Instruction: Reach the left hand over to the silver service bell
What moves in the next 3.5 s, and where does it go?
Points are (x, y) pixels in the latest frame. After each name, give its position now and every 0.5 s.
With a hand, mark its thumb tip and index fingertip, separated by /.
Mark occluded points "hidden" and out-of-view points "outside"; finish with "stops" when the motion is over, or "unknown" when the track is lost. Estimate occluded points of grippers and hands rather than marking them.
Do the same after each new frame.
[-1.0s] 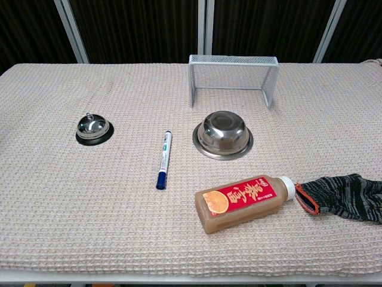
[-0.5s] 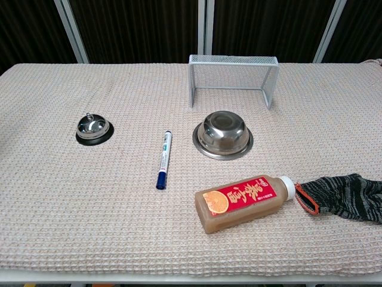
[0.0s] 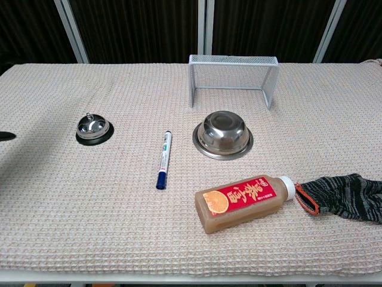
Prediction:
left robot hand: (16, 136)/(23, 59) (94, 142)/(100, 86) (117, 147)/(120, 96) (115, 150)/(116, 102) (115, 152)/(115, 103) (116, 155)/(116, 106) (112, 163)/(113, 114) (112, 164)/(113, 115)

